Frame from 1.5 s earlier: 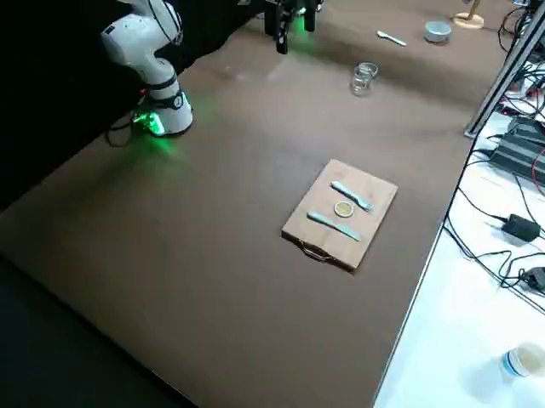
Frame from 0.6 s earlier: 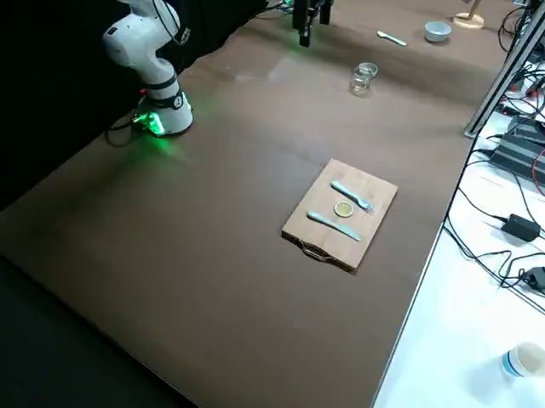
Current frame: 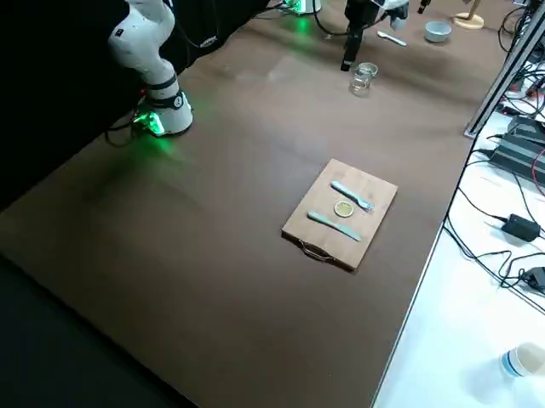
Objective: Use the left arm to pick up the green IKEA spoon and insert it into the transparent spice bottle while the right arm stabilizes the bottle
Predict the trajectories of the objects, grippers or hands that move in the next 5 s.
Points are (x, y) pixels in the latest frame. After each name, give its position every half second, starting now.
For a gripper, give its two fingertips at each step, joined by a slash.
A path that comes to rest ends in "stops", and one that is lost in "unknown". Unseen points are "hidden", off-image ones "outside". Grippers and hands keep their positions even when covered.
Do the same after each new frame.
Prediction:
light green spoon: (391, 38) (391, 38) (391, 38) (391, 38) (392, 38) (393, 38) (402, 26) (405, 22) (406, 20) (409, 15) (412, 11)
left gripper: (345, 71)/(352, 53) (352, 75)/(361, 62) (358, 80)/(371, 71) (358, 77)/(373, 73) (356, 73)/(374, 74) (354, 69)/(375, 75) (347, 66)/(370, 73) (343, 71)/(365, 79) (339, 76)/(360, 87) (342, 77)/(364, 87) (346, 78)/(367, 87)
right gripper: (420, 13)/(425, 3) (411, 27)/(417, 17) (401, 42)/(408, 31) (400, 44)/(406, 35) (400, 44)/(404, 37) (400, 43)/(403, 39) (408, 31)/(411, 26) (411, 27)/(413, 22) (412, 24)/(415, 20) (415, 19)/(418, 15) (418, 14)/(421, 10)

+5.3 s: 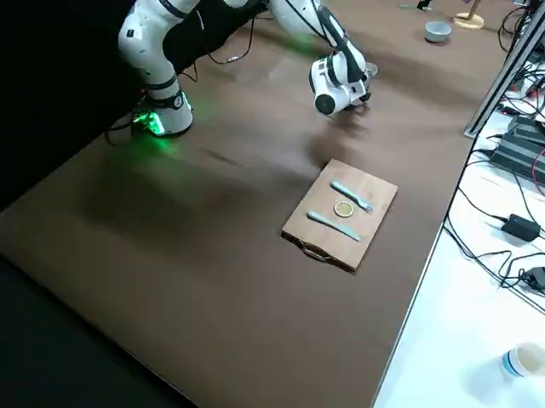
light green spoon: (414, 8) (411, 12) (409, 16) (399, 21) (383, 26) (368, 31) (365, 38) (363, 46) (362, 53) (364, 60) (365, 65)
right gripper: (420, 10)/(423, 7) (416, 11)/(418, 6) (413, 11)/(413, 6) (402, 14)/(401, 9) (388, 19)/(386, 14) (373, 24)/(371, 18) (370, 31)/(367, 26) (368, 39)/(365, 33) (367, 46)/(362, 39) (370, 51)/(361, 41) (379, 49)/(365, 37)

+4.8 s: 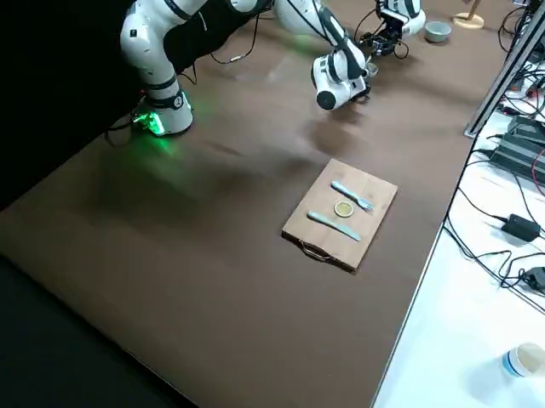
left gripper: (353, 79)/(369, 86) (351, 80)/(370, 88) (349, 82)/(371, 90) (352, 83)/(375, 91) (355, 85)/(378, 91) (357, 87)/(380, 91) (355, 90)/(374, 88) (354, 94)/(368, 84) (349, 94)/(362, 78) (334, 84)/(352, 64) (319, 83)/(338, 62)
right gripper: (372, 54)/(360, 43) (388, 40)/(373, 29) (404, 25)/(387, 15) outside outside outside outside outside outside outside outside

